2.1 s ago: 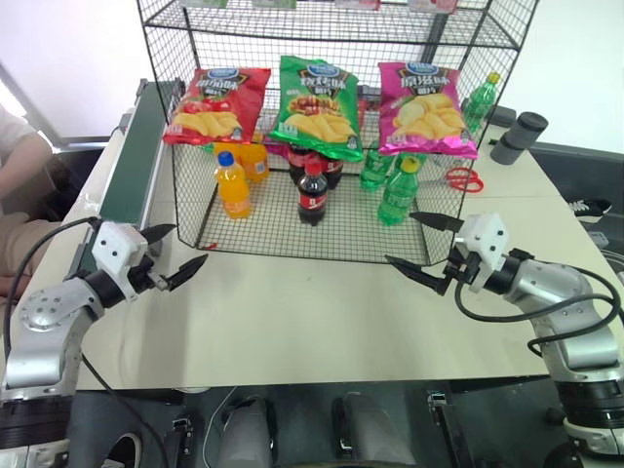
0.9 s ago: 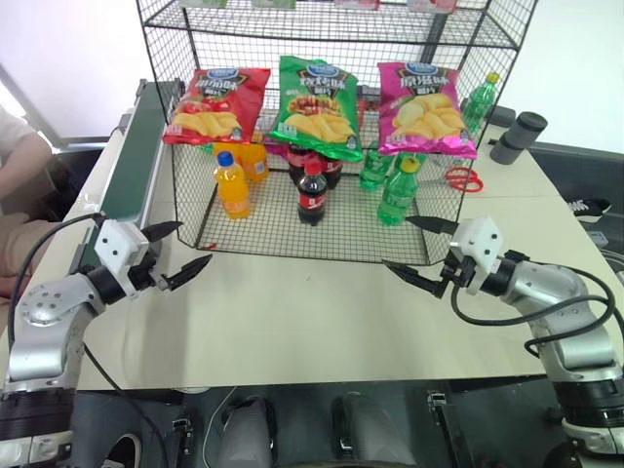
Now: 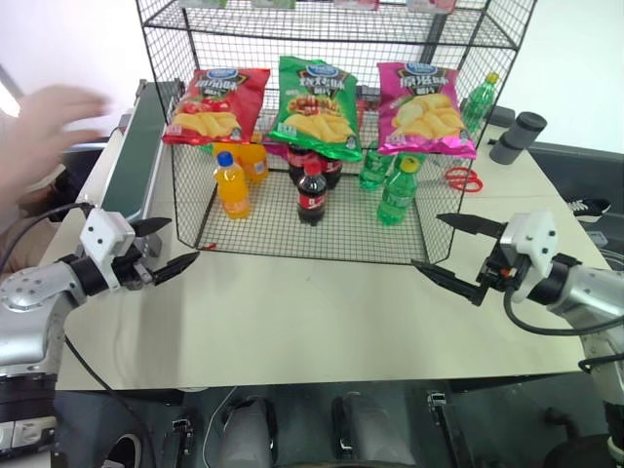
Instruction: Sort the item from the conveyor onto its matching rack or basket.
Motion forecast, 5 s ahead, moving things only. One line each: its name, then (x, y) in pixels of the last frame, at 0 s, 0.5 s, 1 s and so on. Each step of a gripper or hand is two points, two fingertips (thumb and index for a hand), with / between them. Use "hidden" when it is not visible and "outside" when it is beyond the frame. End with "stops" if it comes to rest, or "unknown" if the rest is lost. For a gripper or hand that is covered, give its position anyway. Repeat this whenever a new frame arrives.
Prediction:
green chip bag: (317, 108) (318, 107) (206, 112) (59, 112) (137, 31) (156, 100) (151, 108) (145, 123) (138, 138) (133, 153) (128, 170)
left gripper: (173, 219)/(200, 252) (180, 209)/(208, 242) (188, 218)/(215, 249) (200, 226)/(223, 256) (195, 224)/(220, 255) (189, 228)/(216, 259) (178, 224)/(208, 255) (177, 221)/(207, 253) (161, 225)/(192, 255) (109, 237)/(151, 268) (45, 255)/(96, 291)
right gripper: (436, 216)/(410, 260) (446, 203)/(419, 251) (434, 226)/(408, 267) (422, 227)/(397, 268) (407, 225)/(385, 267) (404, 214)/(381, 257) (403, 211)/(380, 253) (402, 214)/(380, 256) (392, 214)/(373, 256) (358, 226)/(345, 266) (319, 239)/(312, 284)
hand on the right: (101, 134)/(109, 101) (304, 84)/(311, 66) (176, 92)/(195, 80) (19, 70)/(35, 64) (121, 36)/(132, 24) (175, 110)/(186, 98) (110, 139)/(123, 132) outside outside outside outside

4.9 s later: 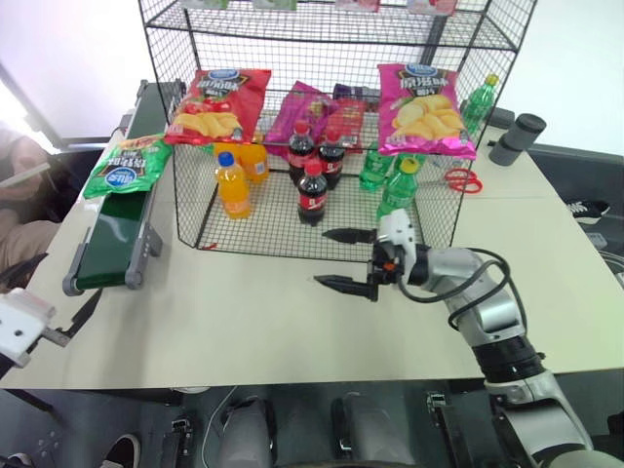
green chip bag: (129, 167) (123, 184) (117, 203) (111, 227) (107, 238) (103, 243) (100, 223) (257, 266) (282, 269) (295, 264) (308, 252)
left gripper: (48, 254)/(101, 289) (35, 262)/(72, 298) (49, 255)/(83, 292) (62, 254)/(94, 289) (80, 255)/(100, 279) (99, 259)/(101, 265) (100, 229)/(102, 235) (234, 266)/(234, 272) (258, 265)/(258, 271) (269, 260)/(269, 265) (259, 246)/(263, 252)
right gripper: (322, 234)/(313, 278) (309, 259)/(308, 309) (311, 246)/(305, 294) (313, 243)/(305, 289) (315, 244)/(307, 289) (318, 245)/(309, 290) (331, 237)/(321, 280) (356, 273)/(365, 301) (348, 278)/(354, 300) (341, 287)/(343, 299) (338, 287)/(338, 292)

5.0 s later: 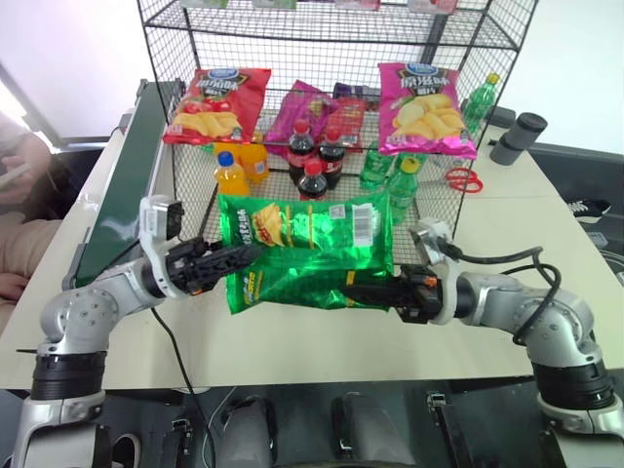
green chip bag: (308, 252) (302, 178) (304, 113) (314, 97) (308, 101) (301, 105) (300, 107) (302, 102) (302, 100) (301, 115) (301, 115)
left gripper: (259, 246)/(263, 252) (222, 229)/(232, 251) (204, 202)/(231, 228) (207, 200)/(237, 226) (212, 202)/(244, 226) (215, 205)/(247, 230) (216, 205)/(249, 231) (221, 206)/(253, 233) stops
right gripper: (338, 287)/(338, 292) (339, 219)/(339, 224) (363, 114)/(360, 120) (362, 94)/(352, 108) (364, 81)/(334, 113) (333, 102)/(312, 139) (330, 103)/(310, 149) (320, 117)/(305, 158) (324, 111)/(310, 154) (331, 113)/(322, 152) (328, 118)/(321, 154)

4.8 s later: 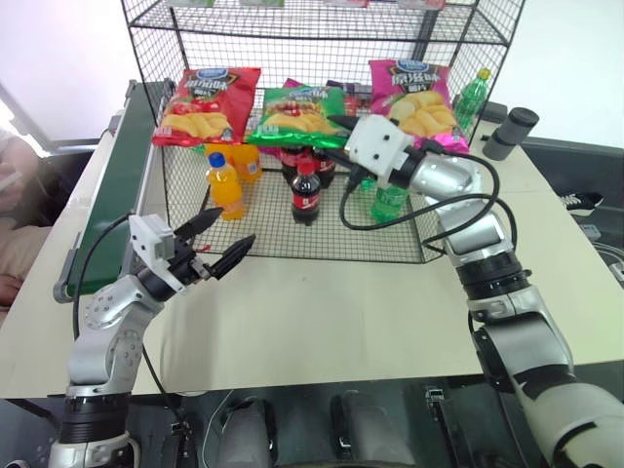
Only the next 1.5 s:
green chip bag: (299, 117) (302, 111) (306, 106) (309, 101)
right gripper: (327, 118)/(322, 151) (329, 118)/(319, 158) (332, 118)/(317, 166) (341, 116)/(323, 172)

